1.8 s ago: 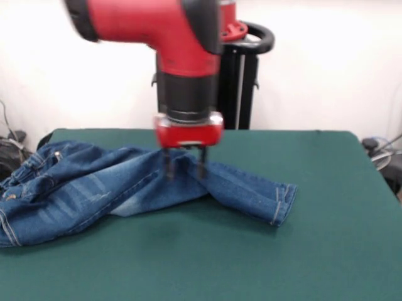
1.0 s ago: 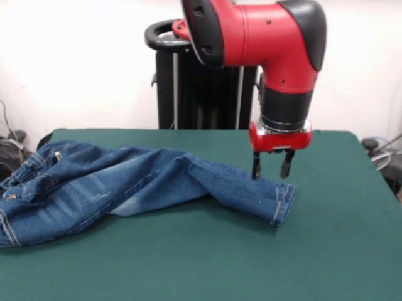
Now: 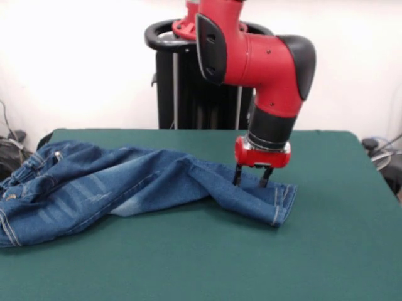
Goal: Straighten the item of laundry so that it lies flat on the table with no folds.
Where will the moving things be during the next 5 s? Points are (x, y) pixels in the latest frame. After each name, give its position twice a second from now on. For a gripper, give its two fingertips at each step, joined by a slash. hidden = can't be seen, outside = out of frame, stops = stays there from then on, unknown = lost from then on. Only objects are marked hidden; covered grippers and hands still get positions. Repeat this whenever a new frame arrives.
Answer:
gripper: (259, 189)/(241, 189) (259, 189)/(241, 188) (252, 187)/(232, 184) (252, 198)/(232, 195) (239, 221)/(235, 220) (242, 227)/(234, 226) (260, 212)/(239, 209) (259, 210)/(238, 206) (245, 219)/(225, 216) (243, 218)/(229, 216) (247, 215)/(247, 215)

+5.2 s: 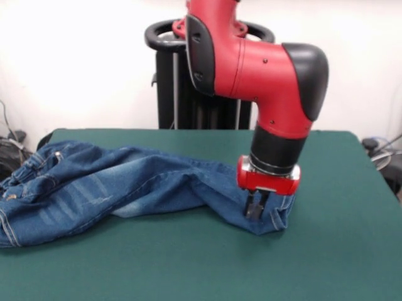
gripper: (255, 217)/(255, 217) (287, 238)/(287, 238) (302, 247)/(302, 247) (317, 240)/(294, 236) (331, 206)/(306, 202) (316, 184)/(292, 180) (283, 191)/(262, 186) (264, 210)/(245, 205) (260, 214)/(244, 209) (253, 208)/(253, 208) (257, 210)/(257, 210)

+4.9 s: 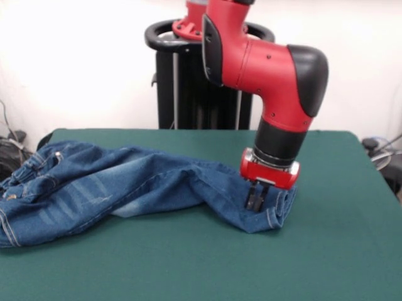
gripper: (255, 209)/(255, 209) (262, 214)/(262, 214) (262, 214)/(262, 214) (262, 214)/(262, 214) (262, 214)/(262, 214) (263, 214)/(263, 214) (278, 207)/(278, 207) (295, 195)/(294, 194) (308, 199)/(285, 194) (292, 200)/(270, 196) (255, 212)/(235, 207)

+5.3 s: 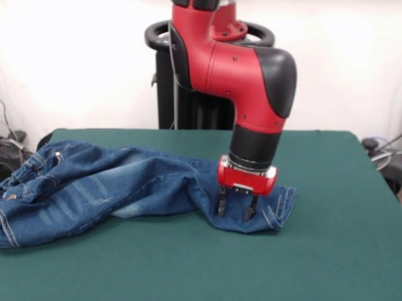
blue denim jeans: (128, 193) (128, 193) (128, 194) (128, 194) (128, 194) (128, 194) (129, 194) (131, 195) (134, 197) (138, 200) (152, 204)
gripper: (246, 221)/(226, 216) (246, 222)/(230, 219) (237, 222)/(237, 222) (237, 222)/(237, 222) (237, 223)/(237, 223) (238, 223)/(238, 223) (242, 224)/(242, 224) (249, 228)/(249, 228) (259, 233)/(259, 233) (270, 239)/(270, 239) (301, 249)/(301, 249)

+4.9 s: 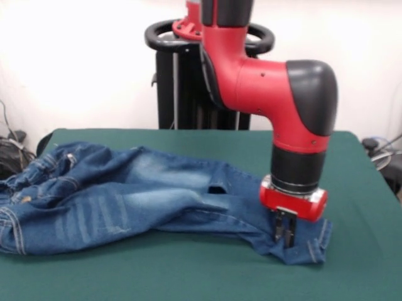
blue denim jeans: (147, 203) (170, 211) (186, 215) (190, 216) stops
gripper: (286, 244)/(286, 244) (320, 254)/(320, 254) (358, 258)/(358, 258) (362, 251)/(362, 251) (349, 253)/(325, 246) (321, 208)/(297, 202) (338, 163)/(313, 160) (311, 163)/(289, 159) (252, 152)/(235, 147) (221, 151)/(206, 145) (212, 152)/(196, 146)

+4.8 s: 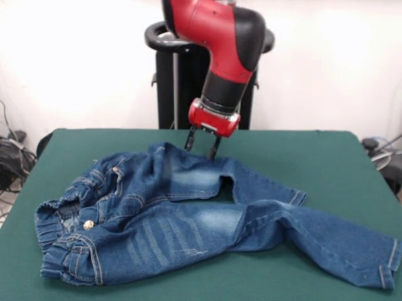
blue denim jeans: (190, 217) (190, 217) (190, 217) (190, 217) (190, 217) (190, 217) (191, 217) (195, 217) (212, 219) (227, 216) (227, 216)
gripper: (209, 157)/(193, 150) (227, 134)/(211, 129) (239, 133)/(222, 129) (234, 171)/(217, 166) (236, 179)/(219, 174) (230, 178)/(230, 178) (232, 178)/(232, 178) (243, 179)/(243, 179) (289, 179)/(289, 179) (307, 179)/(307, 179) (305, 169)/(297, 169)

